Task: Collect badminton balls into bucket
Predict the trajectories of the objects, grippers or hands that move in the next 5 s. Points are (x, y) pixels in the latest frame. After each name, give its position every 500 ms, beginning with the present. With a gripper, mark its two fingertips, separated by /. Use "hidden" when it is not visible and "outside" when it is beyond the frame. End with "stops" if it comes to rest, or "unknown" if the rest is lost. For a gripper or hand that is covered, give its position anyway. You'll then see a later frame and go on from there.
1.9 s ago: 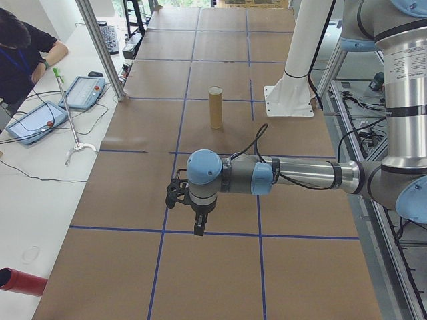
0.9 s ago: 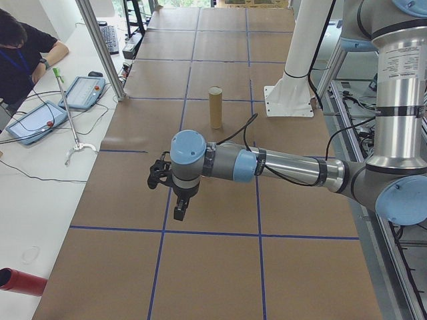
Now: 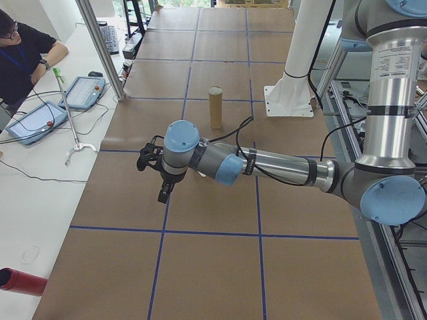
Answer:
white shuttlecock: (199, 170) (199, 170) (199, 170) (199, 170) (199, 170) (200, 169) (205, 164) (210, 159) (210, 142) (210, 123) (209, 105)
black robot gripper: (161, 203)/(165, 196) (183, 196)/(185, 187) (200, 188)/(199, 179) (202, 179)/(199, 169) (203, 178)/(199, 169) (204, 177)/(199, 168) (207, 169)/(203, 162) (210, 161)/(207, 156) (210, 142)/(207, 138) (210, 122)/(207, 118) (209, 101)/(206, 99)

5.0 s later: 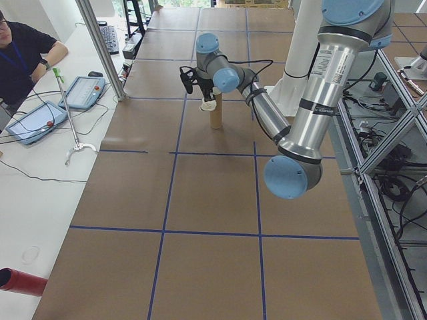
white shuttlecock: (209, 105) (211, 94) (214, 83) (215, 81) (216, 82) (216, 85) (216, 89) stops
black robot gripper: (209, 101)/(206, 99) (211, 90)/(209, 87) (212, 79)/(211, 75) (213, 76)/(213, 72) (214, 78)/(213, 74) (212, 81)/(211, 76) (209, 84)/(208, 77) (200, 118)/(199, 111) (189, 164)/(189, 157) (177, 210)/(179, 203) (185, 229)/(187, 221)

